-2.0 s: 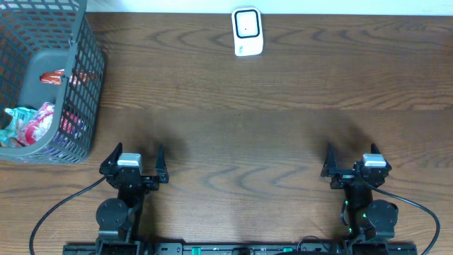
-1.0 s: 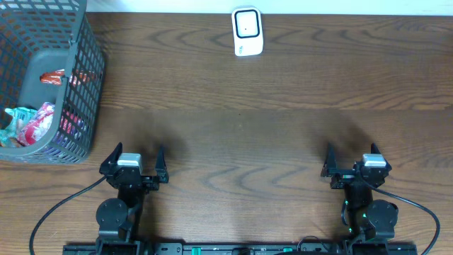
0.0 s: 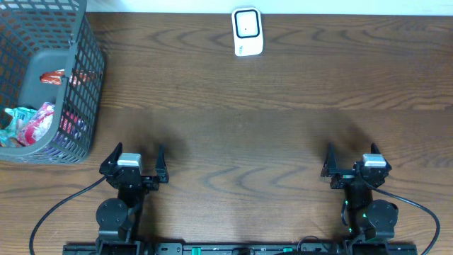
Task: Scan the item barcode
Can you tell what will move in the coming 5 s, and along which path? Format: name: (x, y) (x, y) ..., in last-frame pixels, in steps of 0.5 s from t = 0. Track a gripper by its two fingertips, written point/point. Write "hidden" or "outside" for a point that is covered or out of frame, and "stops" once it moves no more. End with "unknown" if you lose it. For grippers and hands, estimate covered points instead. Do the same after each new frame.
left gripper: (120, 142)/(161, 145) (120, 142)/(161, 145) (120, 142)/(161, 145) (126, 143)/(165, 146) (142, 145)/(172, 146) (147, 140)/(176, 145) (127, 129)/(163, 137) (122, 92)/(163, 91) (94, 40)/(126, 42) (4, 11)/(30, 21) (4, 46)/(26, 55)

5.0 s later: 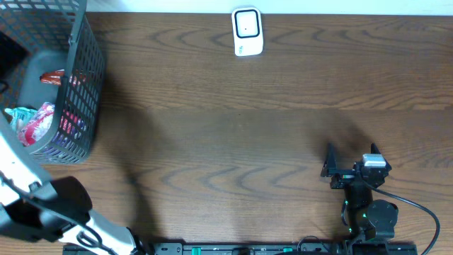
purple and pink packet: (52, 127) (52, 127) (52, 127) (52, 127) (52, 127) (53, 127) (53, 127) (55, 128) (54, 122) (27, 79) (74, 40)
left gripper: (4, 46)/(26, 55) (25, 76)/(44, 84) (37, 94)/(57, 92) (38, 103)/(56, 102) (38, 113)/(55, 113) (39, 113)/(55, 112) (39, 113)/(55, 111) (42, 118)/(55, 115) (40, 112)/(53, 109) (16, 76)/(26, 69) (63, 37)/(70, 38)

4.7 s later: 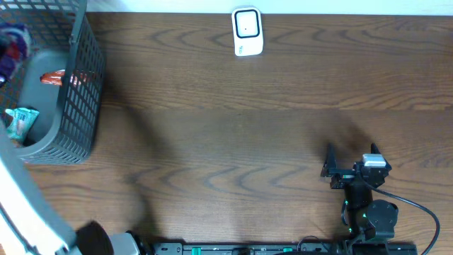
purple and pink packet: (8, 52) (118, 33) (193, 52) (243, 97) (259, 108) stops
left gripper: (0, 54)/(8, 44) (105, 27)/(112, 34) (181, 41)/(189, 50) (237, 82)/(250, 84) (235, 53)/(240, 68) (204, 33)/(206, 56) (143, 40)/(148, 54) (54, 59)/(61, 52) (3, 81)/(16, 66) (11, 103)/(29, 90) (17, 121)/(37, 105)

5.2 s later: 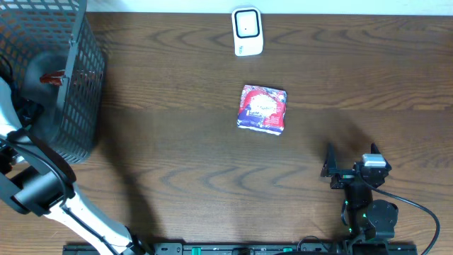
small orange and white pack: hidden hidden hidden hidden (11, 98) (90, 72) (168, 47) (195, 62) (209, 88) (223, 113) (225, 117)
left gripper: (18, 127)/(40, 111) (17, 135)/(40, 119) (17, 140)/(34, 132) (17, 140)/(31, 134) (4, 101)/(18, 92) (85, 72)/(94, 73) (166, 44)/(171, 54) (193, 59)/(199, 68) (205, 85)/(215, 90) (218, 110)/(232, 112) (219, 114)/(234, 115)

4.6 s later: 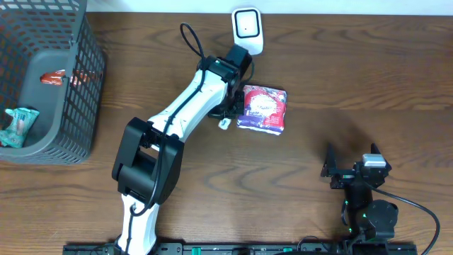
left gripper: (220, 115)/(235, 116) (218, 114)/(234, 115) (217, 113)/(233, 113) (215, 111)/(231, 111) (219, 110)/(235, 110) (223, 108)/(239, 108) (223, 94)/(236, 100) (218, 61)/(222, 80) (146, 27)/(153, 49) (27, 16)/(45, 33) (20, 27)/(38, 35)

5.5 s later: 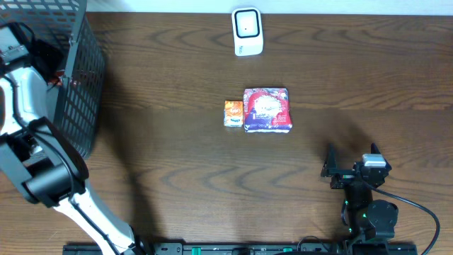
red snack bar: (67, 76) hidden hidden (57, 94) (46, 84) (41, 53) (100, 40) (167, 52) (187, 74) (207, 96) (217, 102)
left gripper: (48, 56)/(62, 60) (50, 70)/(63, 77) (52, 79)/(61, 84) (48, 84)/(56, 85) (37, 76)/(48, 73) (30, 49)/(39, 42) (93, 32)/(97, 35) (166, 39)/(169, 52) (185, 65)/(192, 69) (205, 91)/(215, 86) (211, 91)/(222, 86)

